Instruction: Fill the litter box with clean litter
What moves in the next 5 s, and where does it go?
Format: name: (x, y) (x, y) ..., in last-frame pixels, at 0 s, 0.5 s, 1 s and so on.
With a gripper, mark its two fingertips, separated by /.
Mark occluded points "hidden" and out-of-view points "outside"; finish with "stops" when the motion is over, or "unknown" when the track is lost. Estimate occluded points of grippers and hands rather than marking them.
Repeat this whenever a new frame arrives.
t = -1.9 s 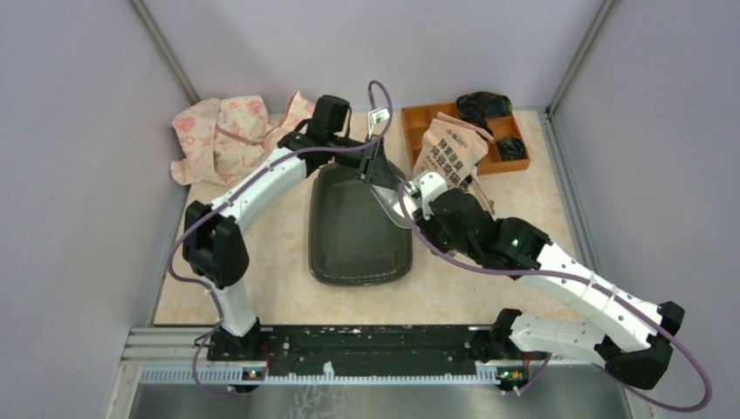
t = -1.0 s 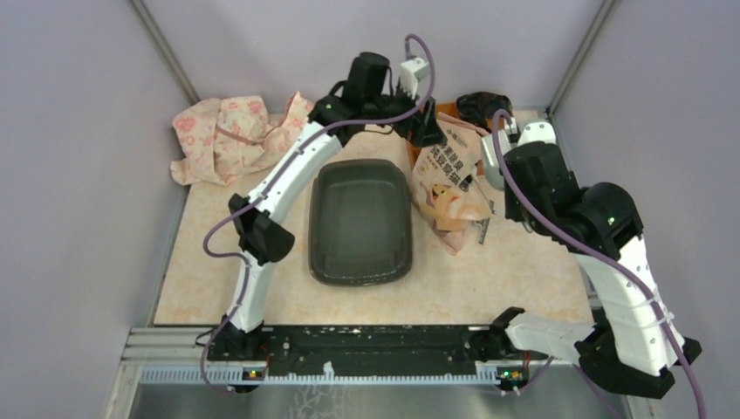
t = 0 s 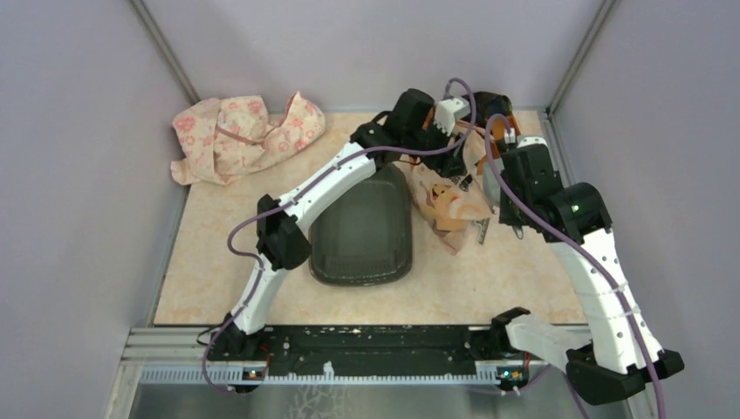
grey metal scoop: (500, 192) (520, 180) (526, 176) (521, 173) (518, 171) (504, 173) (497, 175) (502, 181) (491, 204) (494, 209) (496, 200)
robot's left gripper: (453, 160)/(467, 173) (471, 178)/(479, 191) (476, 163)/(488, 183) (472, 169)/(484, 188) (458, 168)/(470, 186) (440, 170)/(454, 186) (420, 158)/(435, 172) (397, 154)/(412, 166) (398, 163)/(412, 175) stops
robot's right gripper: (508, 211)/(515, 211) (532, 201)/(539, 202) (532, 196)/(539, 198) (524, 195)/(531, 197) (523, 194)/(530, 195) (504, 193)/(511, 194) (498, 195)/(504, 196) (510, 195)/(517, 195) (497, 226)/(503, 227) (505, 227)/(511, 228) (503, 209)/(509, 209)

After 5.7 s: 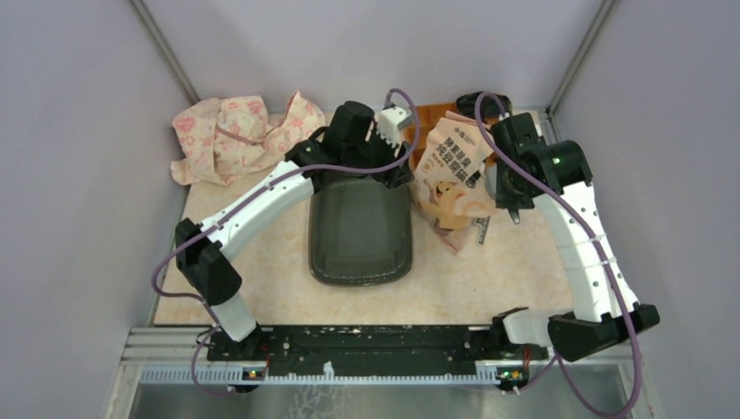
dark grey litter box: (361, 222) (361, 222) (361, 222) (358, 224) (355, 226) (353, 228) (353, 228) (353, 228) (353, 228) (349, 228) (336, 228)
peach printed litter bag: (453, 179) (453, 179) (453, 180) (442, 188) (427, 200) (436, 188) (443, 180) (442, 182) (441, 186) (429, 196) (407, 206)
grey metal scoop: (498, 188) (495, 189) (492, 191) (470, 200) (438, 213) (467, 197) (484, 199) (480, 209) (477, 205) (461, 203) (434, 220)
robot's left gripper: (399, 166)/(413, 178) (399, 166)/(413, 178) (399, 167)/(413, 179) (399, 170)/(413, 181) (394, 167)/(409, 178) (385, 161)/(401, 170) (384, 158)/(399, 167) (390, 160)/(405, 169) (451, 182)/(460, 189) (448, 193)/(458, 197) (430, 190)/(438, 192)
robot's right gripper: (508, 205)/(514, 205) (501, 208)/(508, 208) (505, 206)/(511, 206) (481, 226)/(487, 225) (447, 242)/(452, 240) (481, 197)/(487, 197) (496, 208)/(501, 210) (482, 226)/(486, 227) (484, 217)/(488, 219) (450, 214)/(453, 215) (428, 226)/(431, 227)

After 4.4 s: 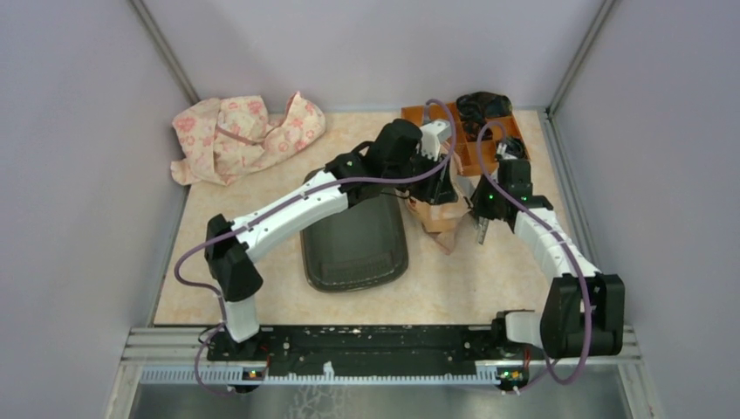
dark grey litter box: (353, 228) (339, 228) (336, 228) (336, 228) (336, 228) (333, 228) stops
peach printed litter bag: (437, 192) (408, 206) (408, 204) (409, 203) (408, 203) (403, 204) stops
grey metal scoop: (471, 197) (434, 220) (434, 221) (433, 222) (430, 222) stops
robot's left gripper: (448, 194)/(458, 198) (435, 191)/(446, 195) (423, 197)/(423, 197) (420, 216)/(420, 216) (422, 204)/(422, 204) (421, 204)/(421, 204) (414, 200)/(414, 200) (407, 202)/(407, 202) (407, 205)/(407, 205) (404, 206)/(410, 207) (389, 201)/(423, 208)
robot's right gripper: (466, 208)/(469, 209) (429, 225)/(432, 226) (428, 226)/(431, 227) (426, 228)/(430, 228) (424, 226)/(427, 227) (422, 227)/(425, 228) (421, 227)/(424, 228) (420, 227)/(423, 228) (420, 227)/(423, 227) (418, 227)/(422, 228) (424, 226)/(427, 226)

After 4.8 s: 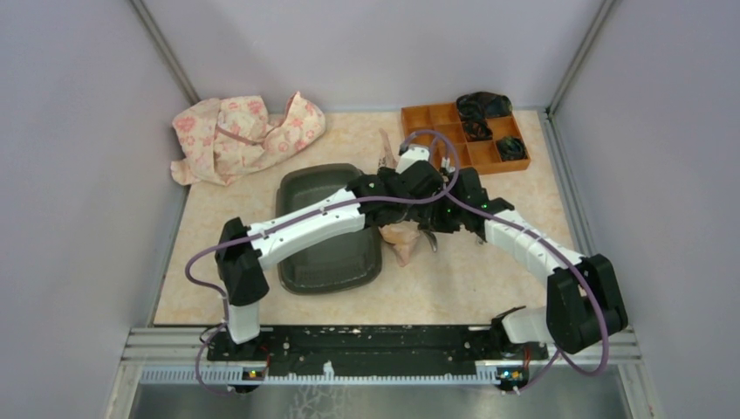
peach printed litter bag: (399, 204) (399, 204) (396, 195) (397, 192) (399, 190) (401, 188) (401, 191) (401, 194) (401, 194) (397, 194) (394, 194)
grey metal scoop: (424, 221) (432, 215) (435, 208) (437, 206) (439, 204) (441, 203) (440, 204) (439, 206) (439, 206) (447, 204) (455, 194)
robot's left gripper: (391, 202)/(421, 209) (387, 200)/(421, 207) (386, 181)/(415, 183) (390, 181)/(421, 186) (397, 177)/(424, 184) (404, 168)/(412, 170) (423, 177)/(424, 178) (408, 182)/(409, 182) (405, 186)/(407, 187) (395, 179)/(404, 182) (391, 177)/(391, 177)
robot's right gripper: (421, 227)/(424, 227) (430, 224)/(434, 224) (440, 218)/(444, 218) (446, 215)/(450, 215) (447, 211)/(451, 211) (446, 211)/(450, 211) (445, 215)/(448, 215) (444, 214)/(448, 214) (444, 214)/(448, 214) (452, 213)/(456, 213) (462, 203)/(466, 204)

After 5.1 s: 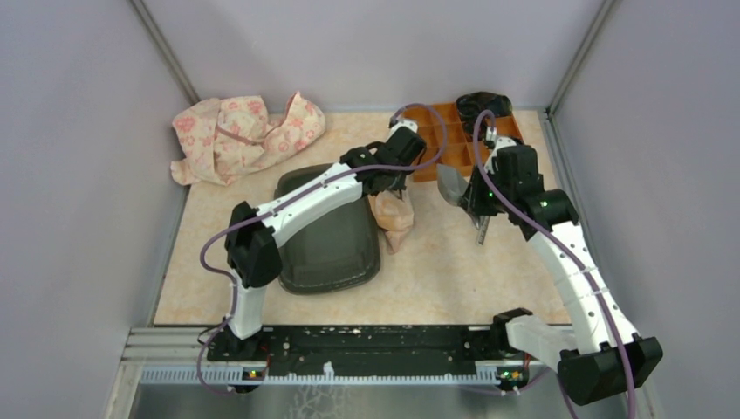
grey metal scoop: (457, 191) (457, 192) (454, 192) (450, 193) (447, 193) (444, 193) (441, 193) (438, 194) (434, 194) (431, 194) (428, 194)
robot's left gripper: (391, 178)/(391, 178) (381, 179)/(404, 186) (390, 169)/(414, 178) (394, 152)/(420, 162) (365, 138)/(391, 146) (343, 141)/(369, 146) (334, 141)/(359, 145) (329, 142)/(354, 146) (329, 142)/(353, 146) (372, 106)/(394, 116) (385, 116)/(396, 119)
robot's right gripper: (462, 202)/(466, 202) (463, 203)/(467, 203) (463, 199)/(467, 199) (457, 189)/(460, 189) (457, 213)/(461, 212) (443, 205)/(446, 204) (438, 210)/(441, 210) (429, 200)/(433, 200) (437, 198)/(440, 199) (425, 191)/(428, 192) (427, 196)/(431, 196)

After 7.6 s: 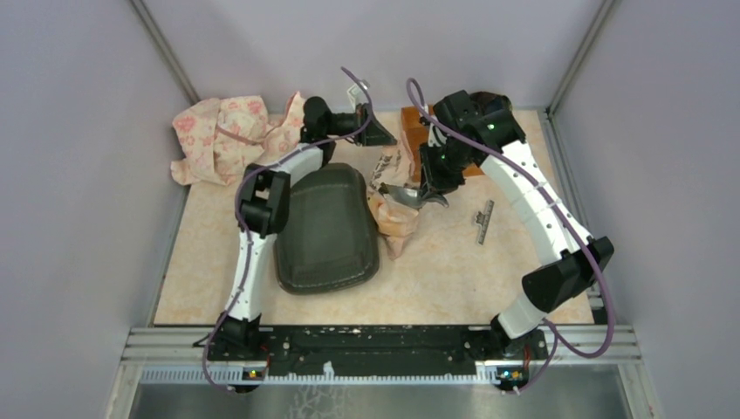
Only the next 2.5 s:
robot's left gripper: (396, 142)/(396, 142) (373, 139)/(373, 139) (363, 142)/(363, 142) (364, 129)/(364, 129) (362, 137)/(362, 137) (362, 135)/(362, 135)
robot's right gripper: (423, 197)/(426, 197) (429, 190)/(433, 189) (427, 172)/(427, 172) (439, 180)/(441, 180) (431, 174)/(438, 173) (420, 181)/(427, 179)

